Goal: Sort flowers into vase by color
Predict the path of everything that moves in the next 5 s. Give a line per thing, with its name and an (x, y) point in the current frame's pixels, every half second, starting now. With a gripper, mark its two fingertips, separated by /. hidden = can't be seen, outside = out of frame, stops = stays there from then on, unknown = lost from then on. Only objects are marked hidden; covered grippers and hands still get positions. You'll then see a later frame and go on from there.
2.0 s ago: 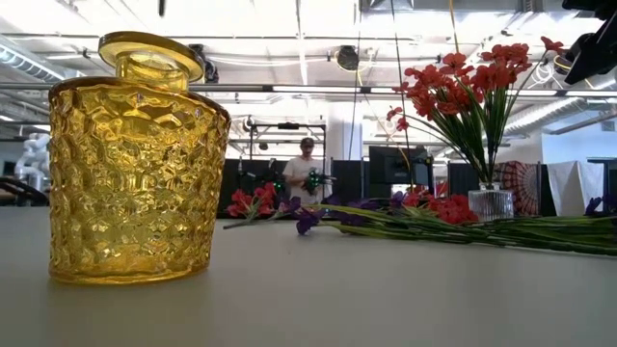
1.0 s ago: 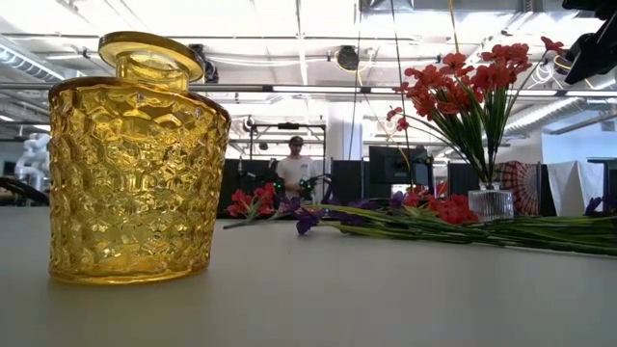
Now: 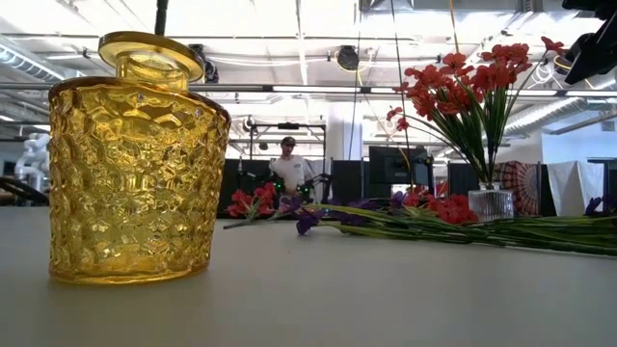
flower bunch with dark green stem: (161, 17) (168, 43) (160, 73) (154, 96) stops
robot's right gripper: (601, 48)/(568, 83) (601, 48)/(568, 83) (601, 48)/(568, 83) (601, 48)/(568, 83) (601, 48)/(568, 83) (601, 48)/(568, 83) (601, 48)/(568, 83) (606, 50)/(563, 80) (559, 17)/(541, 62) (608, 1)/(577, 61) outside/(587, 66)

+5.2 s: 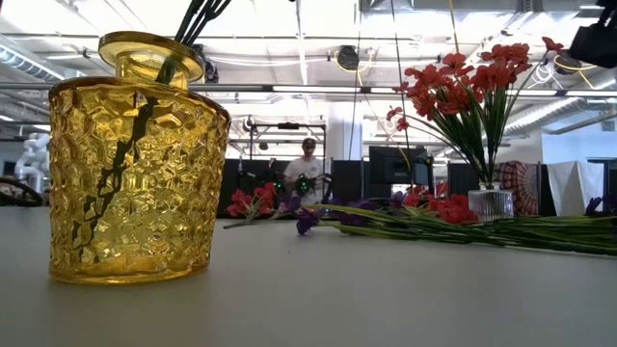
robot's right gripper: outside/(577, 54) outside/(551, 61) (603, 10)/(559, 71) (608, 31)/(564, 83) (597, 55)/(556, 97) (575, 72)/(542, 104) (572, 71)/(537, 102) (557, 66)/(529, 100) (539, 82)/(529, 110) (538, 126)/(523, 137) (537, 137)/(521, 145)

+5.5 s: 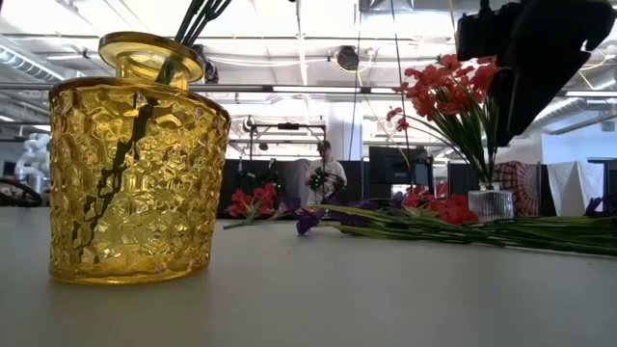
robot's right gripper: (510, 131)/(498, 143) (503, 144)/(500, 155) (525, 185)/(523, 189) (532, 202)/(529, 208) (541, 212)/(537, 218) (558, 217)/(550, 220) (564, 216)/(551, 220) (575, 216)/(560, 221) (562, 214)/(555, 218) (560, 216)/(559, 216) (571, 206)/(571, 206)

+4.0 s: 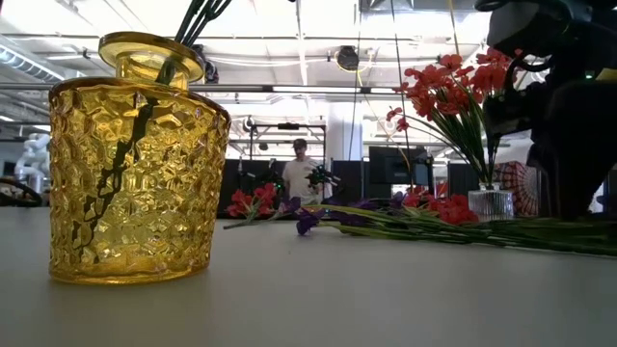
purple flower bunch: (554, 226) (556, 225) (557, 224) (564, 208) (564, 213) (563, 231) (563, 234) (565, 221) (569, 189) (573, 157) (562, 113)
robot's right gripper: (562, 214)/(555, 218) (560, 216)/(559, 216) (571, 206)/(571, 206) (597, 163)/(597, 163) (597, 171)/(595, 174) (592, 204)/(576, 208) (598, 240)/(576, 237) (601, 241)/(589, 240) (606, 232)/(606, 232) (605, 176)/(604, 176) (597, 122)/(597, 123)

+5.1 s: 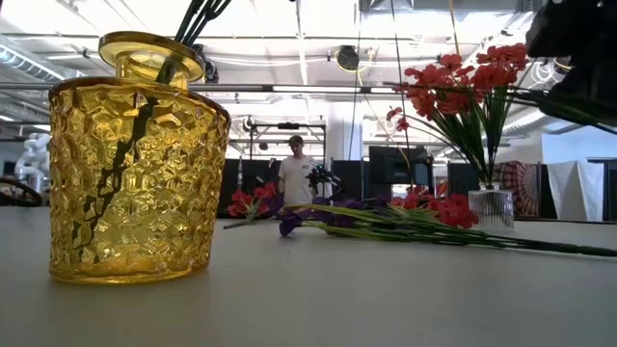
purple flower bunch: (559, 104) (545, 75) (543, 66) (542, 58) (536, 46) (527, 28) (518, 9) (512, 6) (511, 6) (515, 9) (509, 5)
robot's right gripper: (594, 118)/(593, 119) (568, 91)/(567, 92) (539, 62)/(538, 63) (524, 46)/(524, 47) (491, 32)/(491, 34) outside outside outside outside outside outside

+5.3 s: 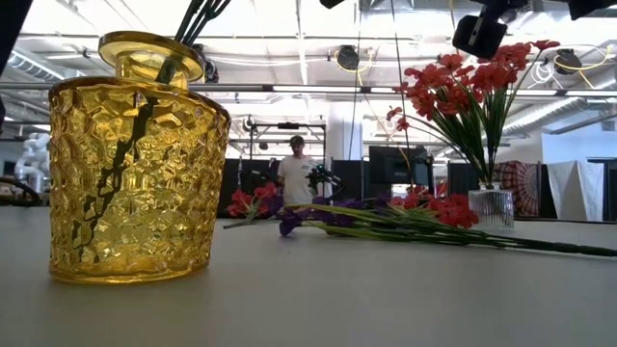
purple flower bunch: (506, 3) hidden hidden hidden hidden (131, 16) (144, 20) (155, 24) (161, 27) stops
robot's right gripper: outside outside outside outside outside outside outside outside outside outside/(533, 1) outside/(534, 5)

